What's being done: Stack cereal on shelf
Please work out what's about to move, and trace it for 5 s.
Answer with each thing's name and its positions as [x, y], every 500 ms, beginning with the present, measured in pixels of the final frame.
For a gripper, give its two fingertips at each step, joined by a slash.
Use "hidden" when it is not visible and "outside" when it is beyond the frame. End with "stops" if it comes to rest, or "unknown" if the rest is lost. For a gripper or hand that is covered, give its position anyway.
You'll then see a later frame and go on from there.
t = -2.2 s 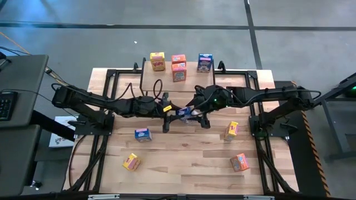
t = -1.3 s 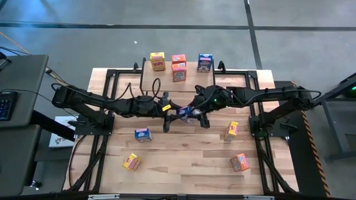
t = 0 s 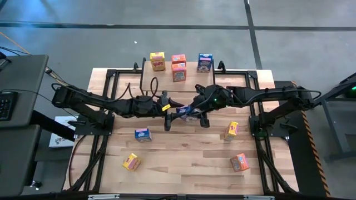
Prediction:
blue cereal box: [186, 114] [187, 114] [194, 100] [201, 84] [205, 78] [205, 76] [206, 74] stops
robot's left gripper: [184, 105]/[185, 112] [184, 104]/[185, 113] [178, 99]/[179, 109] [177, 99]/[178, 109] [177, 99]/[178, 109] [175, 97]/[177, 107] stops
robot's right gripper: [187, 115]/[187, 109] [188, 115]/[187, 110] [195, 100]/[195, 94] [202, 85]/[202, 80] [207, 80]/[207, 75] [205, 76]/[206, 72] [207, 74]/[207, 69] stops

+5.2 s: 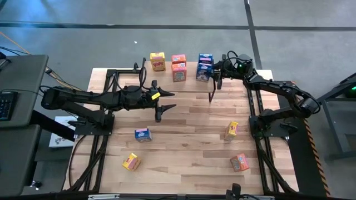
robot's right gripper: [204, 73]/[205, 68] [204, 73]/[206, 66] [208, 73]/[211, 65] [216, 74]/[219, 66] [220, 84]/[222, 76] [222, 96]/[225, 90] [226, 100]/[232, 96] [231, 115]/[239, 114] [231, 125]/[240, 124] [230, 130]/[240, 129] [228, 130]/[239, 129]

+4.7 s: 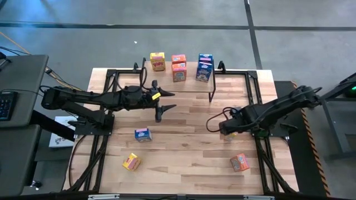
yellow cereal box: [231, 131] [231, 131] [231, 131] [230, 131] [229, 130] [226, 129] [222, 129] [220, 129] [219, 129] [209, 131] [192, 126]
robot's left gripper: [175, 95]/[176, 105] [175, 94]/[177, 104] [175, 94]/[177, 104] [176, 94]/[177, 104] [176, 93]/[177, 103] [176, 94]/[177, 103] [176, 95]/[178, 104] [175, 92]/[178, 100] [175, 90]/[177, 98] [177, 107]/[177, 116] [180, 112]/[181, 120]
robot's right gripper: [229, 130]/[239, 129] [228, 130]/[239, 129] [226, 132]/[236, 130] [227, 131]/[233, 130] [227, 130]/[232, 128] [222, 131]/[226, 129] [219, 131]/[222, 128] [218, 130]/[222, 126] [218, 130]/[221, 126] [210, 131]/[212, 127] [199, 126]/[200, 121]

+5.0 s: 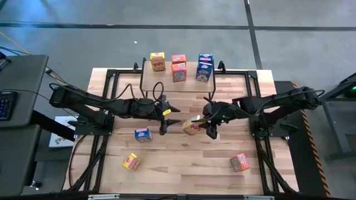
yellow cereal box: [192, 126] [194, 127] [192, 126] [191, 125] [190, 124] [190, 124] [190, 124] [189, 122] [185, 111] [169, 93] [160, 81]
robot's left gripper: [180, 112]/[181, 120] [185, 117]/[185, 125] [186, 121]/[186, 129] [188, 119]/[187, 128] [187, 119]/[187, 127] [187, 120]/[187, 126] [187, 120]/[187, 126] [187, 120]/[187, 126] [181, 110]/[182, 117] [165, 95]/[167, 100] [155, 80]/[159, 85]
robot's right gripper: [199, 126]/[200, 121] [199, 127]/[200, 122] [198, 127]/[198, 122] [196, 126]/[196, 121] [194, 125]/[194, 120] [194, 125]/[194, 120] [194, 125]/[194, 120] [194, 125]/[194, 116] [202, 120]/[201, 111] [213, 115]/[212, 105] [214, 117]/[213, 106]

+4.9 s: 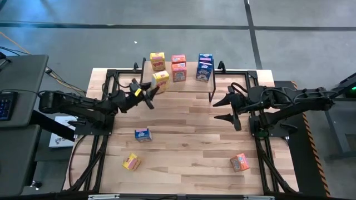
yellow cereal box: [160, 82] [157, 74] [160, 76] [160, 74] [158, 72] [159, 72] [159, 72] [159, 74] [154, 78] [151, 79] [152, 79]
robot's left gripper: [156, 83]/[160, 87] [152, 74]/[156, 78] [156, 76]/[160, 80] [156, 75]/[160, 79] [154, 73]/[158, 76] [154, 73]/[158, 77] [154, 73]/[158, 77] [154, 73]/[160, 78] [153, 73]/[160, 78] [151, 70]/[157, 75] [144, 65]/[151, 72]

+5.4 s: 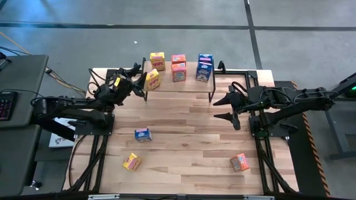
robot's left gripper: [141, 65]/[147, 72] [148, 79]/[152, 88] [149, 85]/[153, 94] [145, 85]/[150, 93] [147, 79]/[153, 86] [147, 75]/[154, 82] [148, 72]/[154, 79] [149, 72]/[156, 79] [146, 66]/[153, 73] [154, 82]/[159, 91] [159, 88]/[163, 97]

